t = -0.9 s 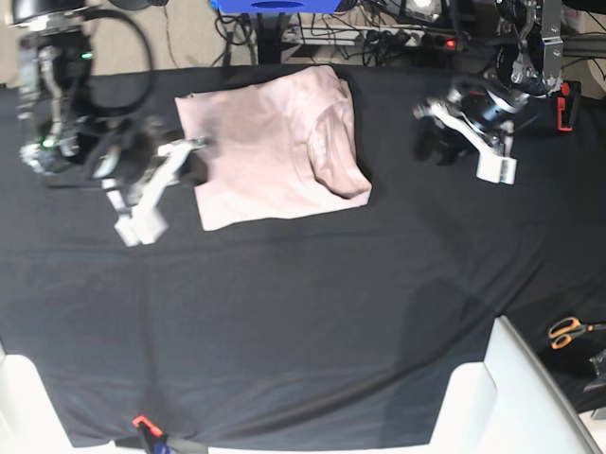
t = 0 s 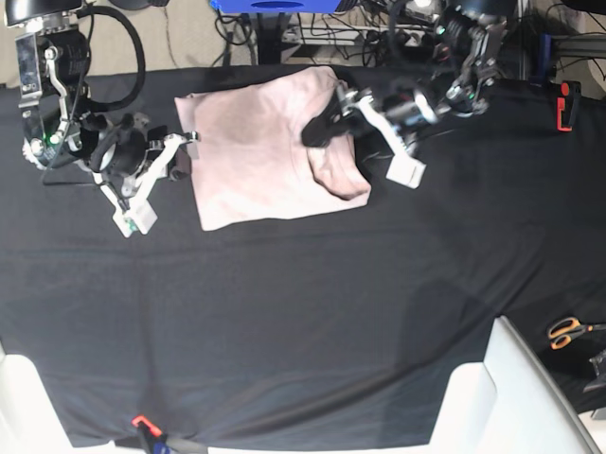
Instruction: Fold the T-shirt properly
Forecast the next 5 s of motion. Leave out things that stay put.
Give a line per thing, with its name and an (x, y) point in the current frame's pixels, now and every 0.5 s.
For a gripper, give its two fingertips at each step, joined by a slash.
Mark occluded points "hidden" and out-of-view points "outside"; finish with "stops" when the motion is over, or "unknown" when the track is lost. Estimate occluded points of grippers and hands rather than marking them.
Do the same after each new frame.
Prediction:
pink T-shirt: (271, 149) (271, 149) (294, 149) (294, 182) (277, 197) (262, 202) stops
robot's left gripper: (340, 156)/(304, 144) (313, 156)/(309, 155) (334, 166)/(330, 164) (323, 218)/(321, 213) (271, 238)/(270, 232) (253, 236)/(253, 230) (247, 234)/(248, 228) (247, 254)/(248, 224) (241, 311)/(243, 255) (295, 267)/(295, 267) (320, 259)/(319, 259)
robot's right gripper: (187, 178)/(186, 178) (182, 176)/(182, 176) (181, 172)/(181, 172) (183, 177)/(183, 177) (161, 187)/(161, 187) (159, 183)/(158, 183) stops

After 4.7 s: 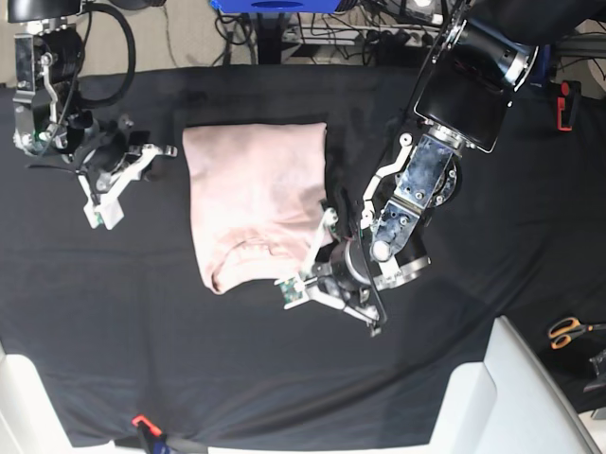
robot's left gripper: (320, 276)/(320, 276) (324, 244)/(324, 244) (314, 256)/(314, 255) (297, 308)/(296, 308) (273, 222)/(273, 221) (310, 155)/(310, 155) (331, 138)/(331, 138) (341, 134)/(341, 134) outside outside (388, 13)/(388, 13)
robot's right gripper: (160, 180)/(160, 180) (160, 181)/(160, 181) (161, 182)/(160, 182) (160, 173)/(160, 173) (159, 178)/(159, 178) (159, 176)/(159, 176) (159, 174)/(159, 174) (160, 193)/(159, 193) (113, 56)/(112, 56) outside outside

